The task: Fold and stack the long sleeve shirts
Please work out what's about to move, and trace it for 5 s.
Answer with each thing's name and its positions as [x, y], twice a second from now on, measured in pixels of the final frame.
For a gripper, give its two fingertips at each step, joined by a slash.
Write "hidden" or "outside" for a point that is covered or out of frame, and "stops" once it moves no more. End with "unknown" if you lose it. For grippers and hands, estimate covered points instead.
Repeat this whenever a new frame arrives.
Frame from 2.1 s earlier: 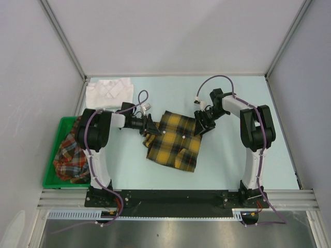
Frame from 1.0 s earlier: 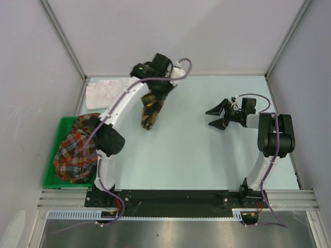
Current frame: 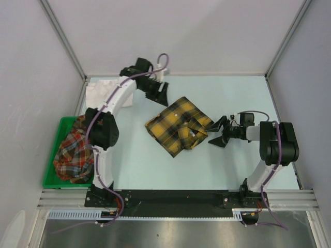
yellow plaid shirt: [179, 126] [179, 127] [183, 134] [183, 140] [181, 141] [177, 133] stops
robot's left gripper: [162, 103]/[169, 106] [160, 125]/[161, 125] [165, 156]/[168, 156] [159, 108]/[165, 111] [156, 143]/[156, 143] [149, 138]/[151, 138] [150, 121]/[154, 121] [156, 121]/[156, 121] [148, 121]/[152, 121] [165, 148]/[169, 147] [153, 149]/[158, 146]
robot's right gripper: [205, 130]/[208, 141] [202, 125]/[203, 126] [191, 105]/[198, 107] [211, 133]/[219, 140] [208, 143]/[208, 143] [203, 119]/[205, 120] [204, 127]/[209, 129] [202, 131]/[204, 132] [205, 127]/[207, 128] [185, 146]/[188, 148] [198, 140]/[200, 143]

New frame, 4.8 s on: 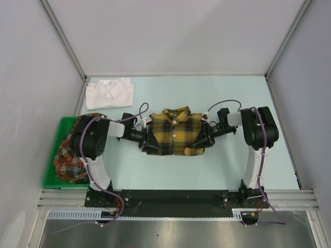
yellow plaid shirt: [175, 133] [175, 133] [175, 133] [175, 133] [176, 132] [178, 130] [177, 130] [166, 112] [147, 92] [130, 83] [128, 82]
robot's left gripper: [158, 152]/[161, 148] [135, 121]/[147, 122] [115, 123]/[127, 116] [118, 133]/[129, 125] [134, 140]/[143, 132] [150, 138]/[157, 129] [155, 137]/[160, 127] [157, 110]/[157, 110] [128, 84]/[128, 84] [120, 80]/[120, 80] [119, 76]/[119, 76]
robot's right gripper: [193, 144]/[196, 147] [192, 132]/[195, 132] [152, 151]/[153, 144] [149, 157]/[150, 150] [151, 146]/[151, 146] [150, 143]/[150, 143] [149, 136]/[149, 136] [155, 138]/[161, 124] [177, 125]/[187, 114] stops

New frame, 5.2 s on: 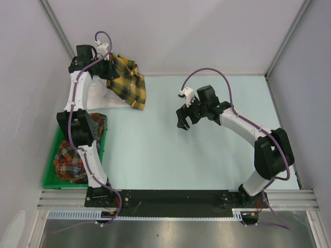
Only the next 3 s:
yellow plaid shirt: [127, 82] [122, 85] [114, 89] [111, 89] stops
robot's left gripper: [119, 76]/[119, 76] [109, 74]/[109, 74] [98, 89]/[99, 89] [93, 88]/[97, 88] [82, 91]/[93, 92] [88, 101]/[95, 102] [72, 95]/[88, 97]
robot's right gripper: [178, 126]/[188, 115] [178, 127]/[188, 117] [179, 129]/[189, 118] [180, 128]/[189, 118] [186, 128]/[197, 118] [188, 130]/[198, 122] [208, 125]/[221, 120]

